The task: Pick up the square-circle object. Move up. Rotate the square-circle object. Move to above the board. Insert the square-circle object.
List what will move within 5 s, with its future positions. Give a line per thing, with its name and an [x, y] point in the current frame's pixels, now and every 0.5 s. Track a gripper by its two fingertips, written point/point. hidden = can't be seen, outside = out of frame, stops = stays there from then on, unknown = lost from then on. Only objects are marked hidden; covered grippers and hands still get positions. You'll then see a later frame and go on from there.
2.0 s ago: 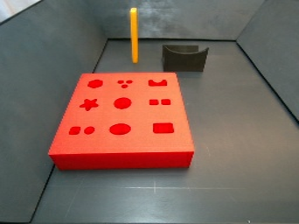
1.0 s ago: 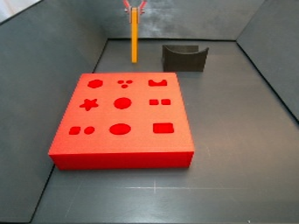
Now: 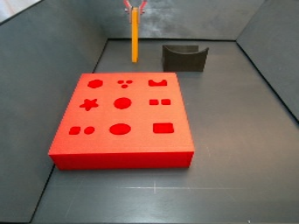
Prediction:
yellow two-pronged square-circle peg: [135, 34] [134, 22] [131, 10] [130, 6] [130, 5] [130, 5] [130, 5] [130, 7] [130, 19] [131, 36] [131, 38]
gripper: [143, 23]/[130, 23] [142, 8]/[129, 7] outside outside outside outside outside outside [131, 7]/[132, 3] [132, 31]/[133, 27] [133, 32]/[133, 27]

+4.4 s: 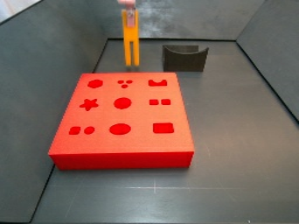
gripper: [132, 28]/[133, 23] [133, 32]/[133, 27] [133, 32]/[133, 27] [133, 28]/[134, 18] [131, 6]/outside [137, 7]/outside [142, 6]/[121, 0] [145, 5]/[117, 1] [147, 3]/[115, 3] [146, 14]/[115, 13] [146, 33]/[117, 32]

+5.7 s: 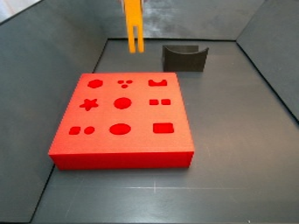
yellow two-pronged square-circle peg: [134, 22] [135, 3] [136, 0] [135, 0] [138, 0] [134, 9] [109, 32] [86, 54] [72, 72] [62, 84] [56, 85]
gripper: [142, 13]/[128, 13] outside outside outside outside outside outside [96, 57]/[66, 58] [78, 74]/[48, 76] [81, 77]/[53, 79] [70, 78]/[43, 80]

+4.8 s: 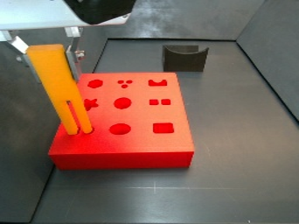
yellow two-pronged square-circle peg: [60, 85] [51, 86] [62, 86] [63, 89] [63, 92] [63, 93] [63, 93] [64, 94] [67, 94] [71, 94] [73, 94]
gripper: [76, 78]/[48, 80] [68, 78]/[41, 80] [78, 78]/[51, 80] [80, 83]/[54, 85] [79, 85]/[53, 87] [81, 84]/[54, 87] [79, 85]/[52, 88] [80, 84]/[53, 87] [78, 86]/[52, 89] [82, 87]/[56, 90] [94, 88]/[69, 90]

